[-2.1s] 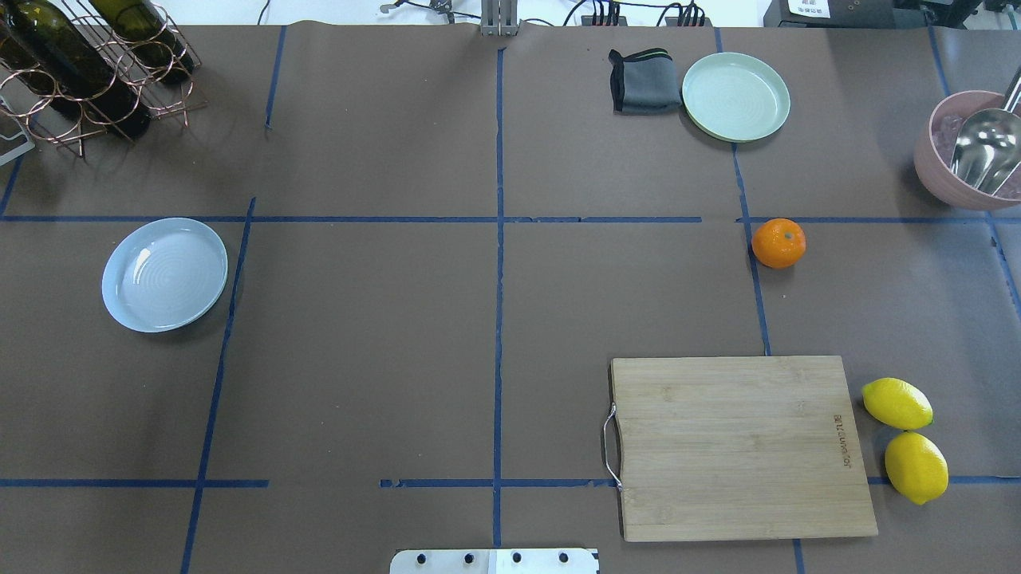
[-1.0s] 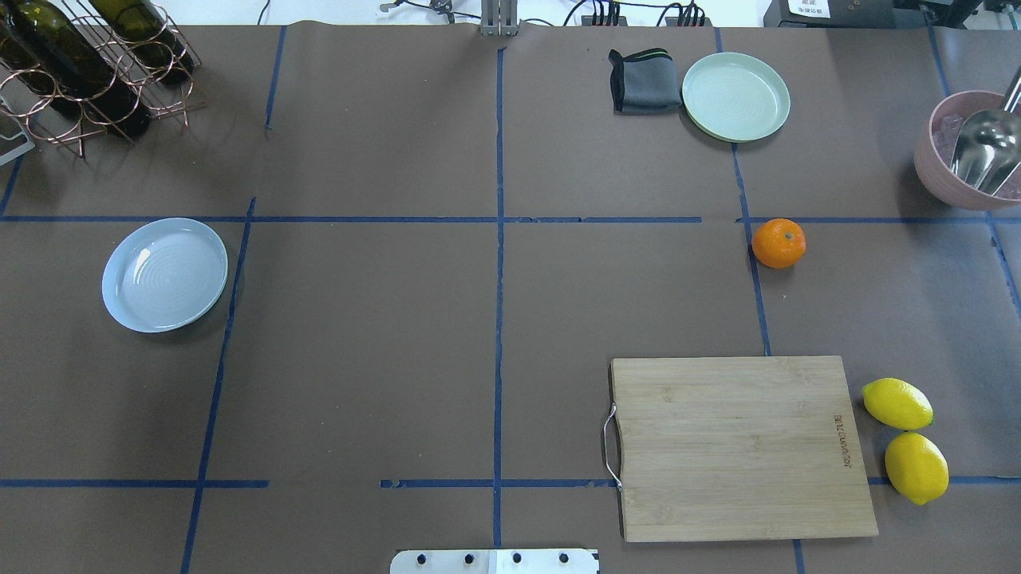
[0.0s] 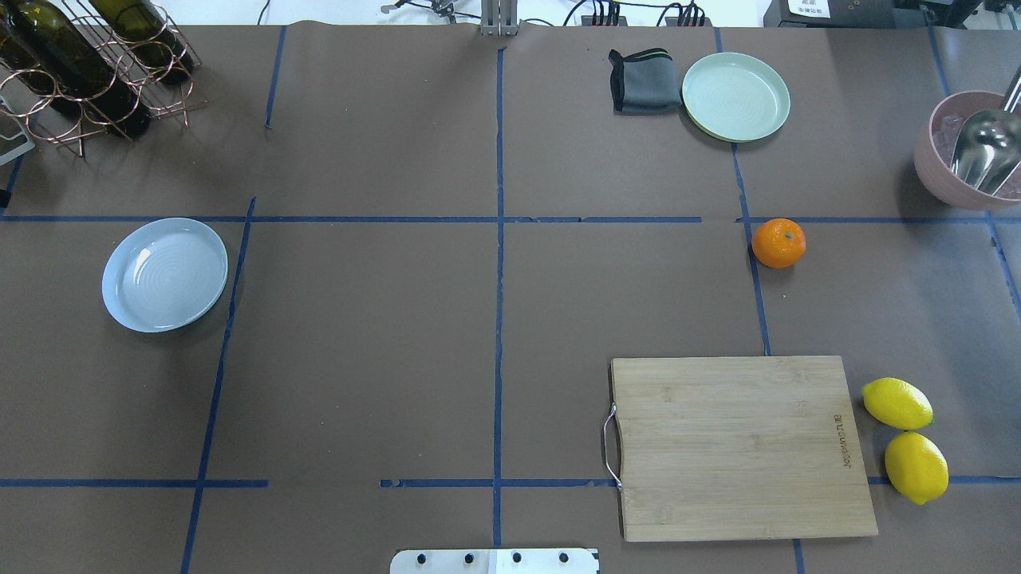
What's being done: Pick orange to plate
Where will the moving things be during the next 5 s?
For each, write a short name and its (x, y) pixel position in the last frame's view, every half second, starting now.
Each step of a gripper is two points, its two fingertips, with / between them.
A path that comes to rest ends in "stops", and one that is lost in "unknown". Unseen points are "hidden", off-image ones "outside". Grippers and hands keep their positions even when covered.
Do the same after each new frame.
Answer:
light blue plate: (164, 274) (164, 274) (164, 274) (168, 269) (176, 266) (197, 232) (267, 190) (421, 216) (479, 234) (482, 248) (483, 254)
robot's left gripper: (12, 210)/(65, 215) (75, 241)/(122, 241) (89, 251)/(130, 251) (105, 257)/(131, 258) (123, 256)/(124, 256) (103, 234)/(104, 234) (209, 181)/(211, 180) (384, 232)/(385, 231) (431, 262)/(432, 262) (415, 263)/(445, 245) (381, 236)/(432, 206)
robot's right gripper: outside outside outside outside outside outside (953, 142)/(1013, 153) (836, 161)/(896, 175) (794, 173)/(854, 186) (783, 184)/(842, 194) (756, 204)/(815, 210)

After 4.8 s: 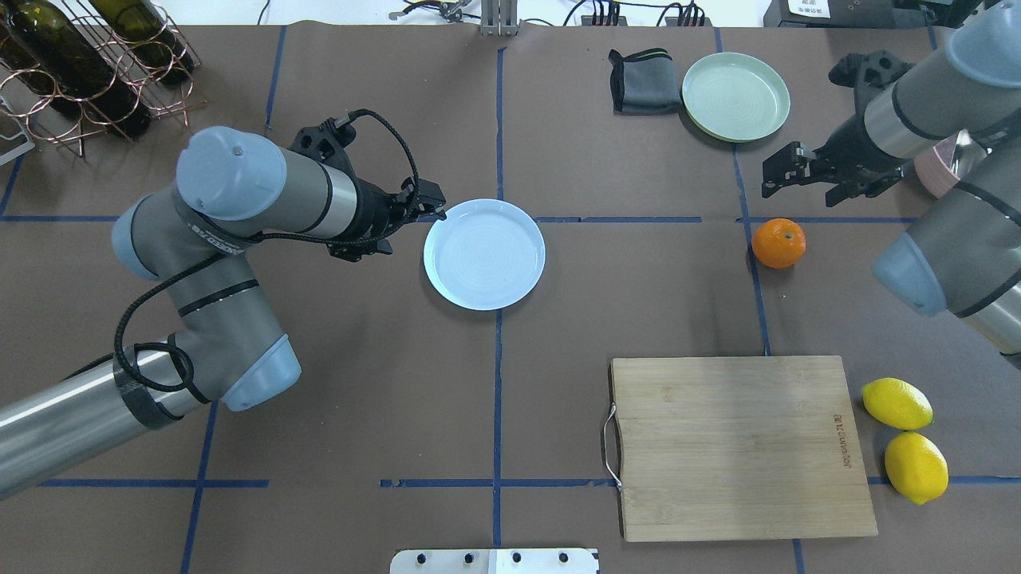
orange: (779, 242) (779, 242) (779, 242) (779, 242) (779, 242) (776, 234) (731, 181) (644, 188) (549, 227) (505, 248) (495, 258)
robot's left gripper: (391, 244)/(441, 213) (374, 232)/(425, 201) (371, 228)/(423, 197) (371, 227)/(422, 196) (370, 225)/(421, 194) (366, 224)/(418, 193) (294, 217)/(351, 202) (182, 184)/(244, 185) (127, 171)/(191, 178) (113, 180)/(175, 189) (100, 190)/(162, 203)
robot's right gripper: (764, 195)/(822, 202) (750, 220)/(808, 223) (752, 230)/(809, 231) (752, 238)/(809, 239) (750, 244)/(806, 245) (752, 219)/(798, 221) (695, 163)/(743, 176) (597, 189)/(645, 204) (514, 227)/(561, 237) (474, 249)/(519, 256) (460, 243)/(518, 253)

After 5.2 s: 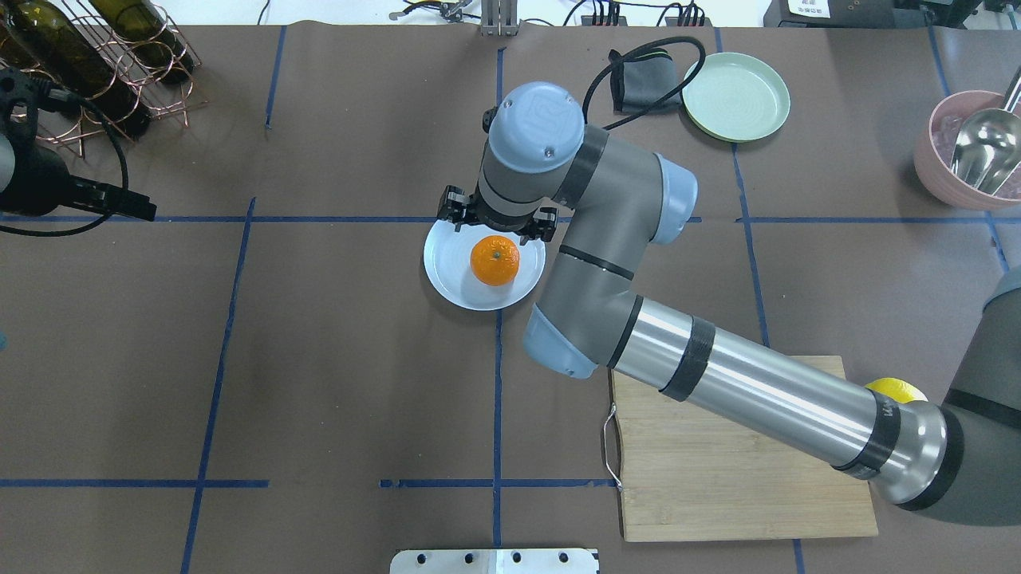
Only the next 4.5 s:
robot's left gripper: (88, 200)/(150, 213) (19, 195)/(83, 211) outside outside outside outside stops
robot's right gripper: (468, 224)/(527, 236) (613, 193)/(675, 192) (789, 185)/(849, 174) (961, 206)/(1017, 194) outside outside outside stops

